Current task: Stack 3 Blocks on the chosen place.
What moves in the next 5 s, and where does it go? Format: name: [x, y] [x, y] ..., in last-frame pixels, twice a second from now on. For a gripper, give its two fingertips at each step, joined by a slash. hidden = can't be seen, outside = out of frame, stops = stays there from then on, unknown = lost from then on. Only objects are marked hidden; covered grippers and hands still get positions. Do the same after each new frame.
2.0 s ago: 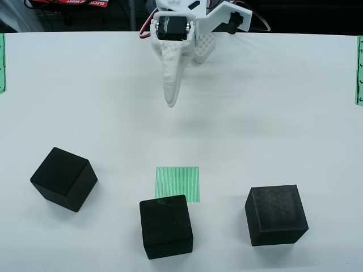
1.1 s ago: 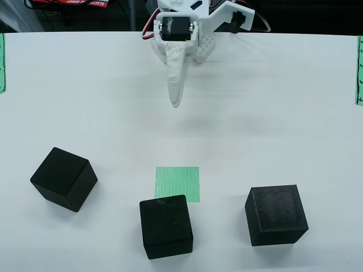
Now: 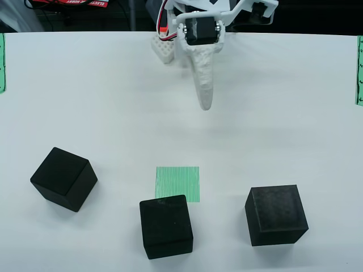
mottled black cube: [277, 215] [277, 215] [277, 215] [277, 215] [277, 215] [278, 217] [279, 217] [245, 182] [196, 170] [176, 172] [174, 177]
black cube: [166, 227] [166, 227] [166, 227] [166, 227] [166, 227] [166, 227] [166, 227] [166, 227] [158, 228] [155, 229] [156, 234]
white robot gripper: [206, 108]/[205, 108] [233, 121]/[222, 113] [256, 169]/[235, 140] [264, 205]/[242, 165] [273, 231]/[249, 186] [288, 239]/[260, 196] [286, 232]/[261, 193] [247, 194]/[231, 159] [193, 183]/[189, 151] [170, 183]/[170, 150] [168, 188]/[170, 152]

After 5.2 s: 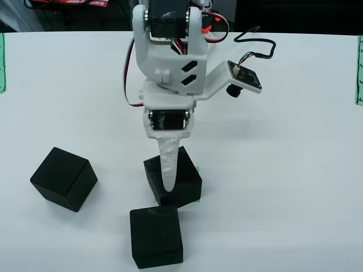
black cube: [157, 237] [157, 237] [157, 237] [157, 237] [157, 239] [161, 229] [169, 196] [176, 163] [178, 154] [180, 157] [178, 154]
white robot gripper: [168, 190]/[170, 152] [132, 202]/[143, 161] [129, 232]/[140, 186] [140, 258]/[148, 209] [152, 266]/[156, 218] [158, 251]/[158, 207] [169, 213]/[161, 173] [180, 176]/[164, 139] [183, 165]/[164, 129] [166, 162]/[156, 126] [108, 151]/[121, 118]

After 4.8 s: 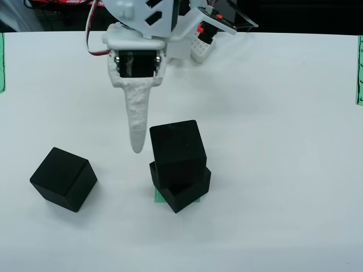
black cube: [64, 179] [64, 179] [64, 179] [66, 178] [70, 177] [74, 172] [85, 147] [123, 113] [191, 123] [190, 111] [182, 110]
white robot gripper: [137, 151]/[141, 117] [65, 152]/[92, 120] [30, 164]/[70, 132] [31, 178]/[71, 143] [42, 188]/[76, 150] [52, 190]/[81, 151] [65, 159]/[92, 124] [108, 117]/[123, 90] [187, 134]/[175, 101] [185, 120]/[174, 91] [175, 119]/[171, 89]

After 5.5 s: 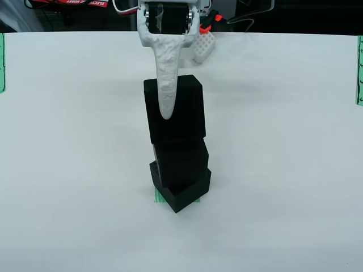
black cube: [175, 109] [172, 115] stops
white robot gripper: [166, 117]/[167, 87] [165, 121]/[166, 89] [153, 106]/[158, 76] [149, 60]/[155, 44] [153, 86]/[158, 83] [168, 99]/[170, 101] [172, 102]/[174, 105] stops

